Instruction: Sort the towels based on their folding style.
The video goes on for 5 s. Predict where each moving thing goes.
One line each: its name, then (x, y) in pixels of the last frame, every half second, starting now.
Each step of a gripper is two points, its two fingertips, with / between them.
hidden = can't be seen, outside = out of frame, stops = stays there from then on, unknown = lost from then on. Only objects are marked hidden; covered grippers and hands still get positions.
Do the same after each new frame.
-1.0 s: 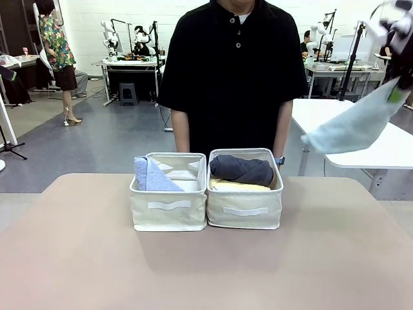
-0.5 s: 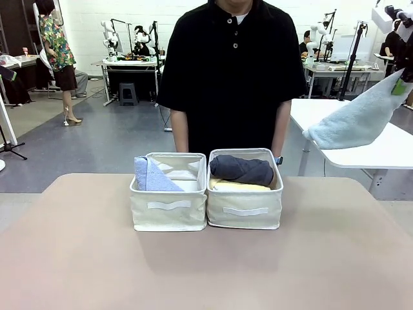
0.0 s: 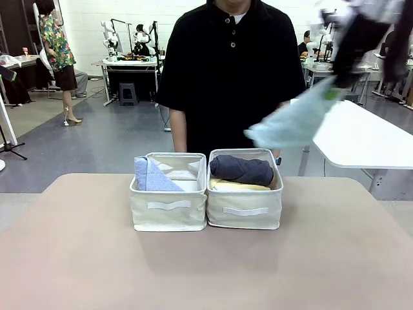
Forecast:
pale green folded towel: (296, 120) (221, 125) (188, 130) (181, 139) (178, 141) (179, 148) (181, 158) (183, 167) (183, 171) (184, 174) (184, 176)
robot's right gripper: (321, 93)/(322, 98) (216, 100)/(215, 104) (209, 104)/(208, 108) (198, 121)/(197, 124) (195, 121)/(194, 124) (196, 124)/(195, 127) (198, 139)/(197, 142) (197, 152)/(196, 154) (193, 161)/(192, 163) (192, 167)/(191, 169) (193, 163)/(189, 171)

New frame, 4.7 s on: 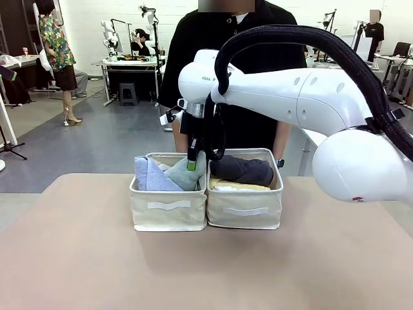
robot's right gripper: (191, 167)/(190, 170) (191, 165)/(189, 172) (192, 161)/(188, 171) (192, 156)/(188, 166) (237, 132)/(230, 144) (304, 145)/(293, 161) (342, 130)/(327, 142) (353, 132)/(342, 145) (352, 132)/(343, 145) outside outside

